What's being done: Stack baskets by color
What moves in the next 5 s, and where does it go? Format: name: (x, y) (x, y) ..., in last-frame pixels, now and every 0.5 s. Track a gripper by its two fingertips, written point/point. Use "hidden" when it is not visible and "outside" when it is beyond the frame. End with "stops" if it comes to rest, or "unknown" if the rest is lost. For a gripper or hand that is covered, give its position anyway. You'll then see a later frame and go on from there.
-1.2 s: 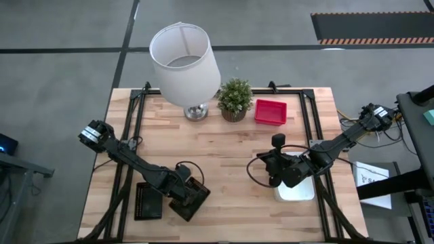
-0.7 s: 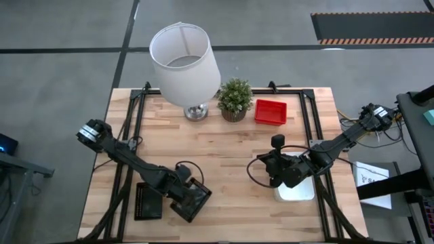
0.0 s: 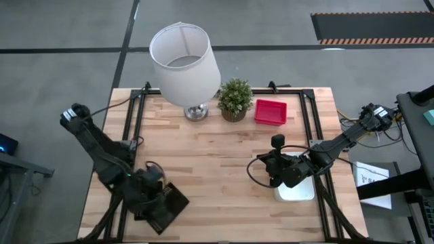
black basket: (165, 207) (149, 201) (146, 200) (149, 199) stops
robot's left gripper: (164, 195)/(164, 195) (137, 188)/(137, 188) (136, 189)/(136, 189) (137, 189)/(138, 189) (134, 195)/(139, 197) (133, 201)/(133, 201) (135, 203)/(136, 203) (177, 188)/(177, 188) (185, 174)/(185, 175) (174, 154)/(174, 154) (169, 149)/(169, 149)
robot's right gripper: (257, 156)/(257, 156) (257, 156)/(257, 156) (257, 157)/(257, 156) (257, 157)/(257, 157) (257, 157)/(257, 157) (257, 157)/(257, 157) (257, 157)/(257, 156) (252, 166)/(252, 166) (256, 160)/(256, 160) (272, 149)/(272, 149) (278, 139)/(278, 139)

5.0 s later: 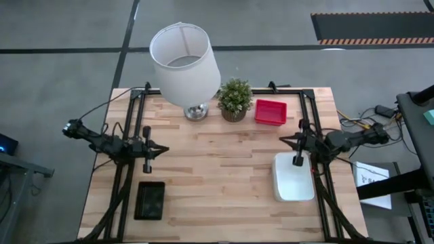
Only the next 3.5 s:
robot's right gripper: (278, 139)/(278, 139) (275, 144)/(275, 144) (271, 145)/(271, 145) (272, 140)/(272, 140) stops

